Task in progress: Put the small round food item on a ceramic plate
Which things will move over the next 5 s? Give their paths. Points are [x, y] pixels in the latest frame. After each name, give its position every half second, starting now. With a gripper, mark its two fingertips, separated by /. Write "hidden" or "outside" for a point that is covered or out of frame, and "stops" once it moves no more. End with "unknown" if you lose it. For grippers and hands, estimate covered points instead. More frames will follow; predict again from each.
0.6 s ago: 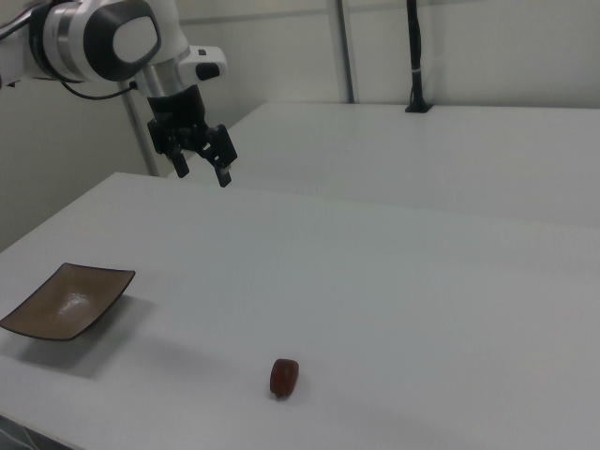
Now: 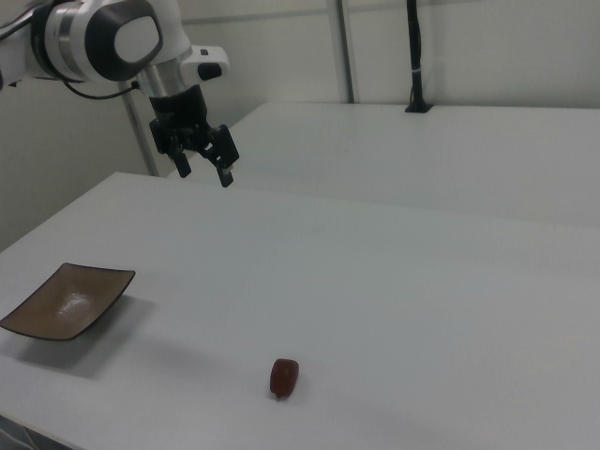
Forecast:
small reddish-brown food item: [284, 378] [284, 378] [284, 378] [284, 378] [284, 378] [284, 378] [284, 378] [283, 378] [283, 348] [251, 299] [169, 235]
gripper: [227, 184]/[188, 176] [226, 189]/[187, 180] [239, 233]/[199, 225] [269, 301]/[224, 291] [293, 341]/[248, 330] [304, 361]/[258, 353] [310, 374]/[264, 368] [305, 382]/[269, 378] [295, 374]/[283, 374] [276, 289]/[263, 289] [188, 215]/[173, 215]

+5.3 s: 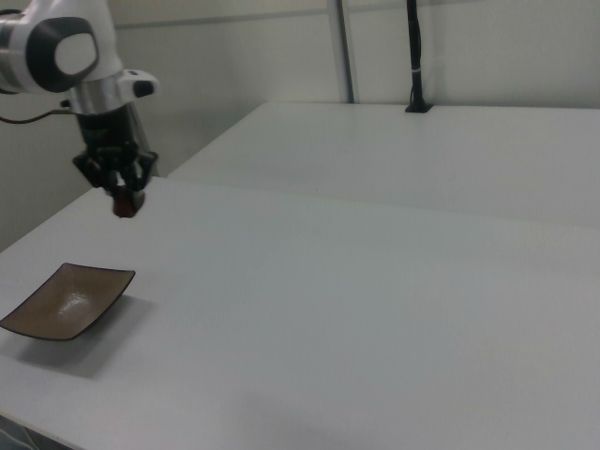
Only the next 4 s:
small reddish-brown food item: [127, 201] [101, 237] [76, 273] [61, 298] [67, 302] [72, 306] stops
gripper: [136, 208]/[122, 208] [55, 229]/[42, 228] [50, 280]/[37, 279] [76, 304]/[64, 303] [84, 310]/[61, 307] [105, 259]/[70, 253] [137, 180]/[107, 172] [187, 174]/[155, 162] [215, 177]/[172, 172]

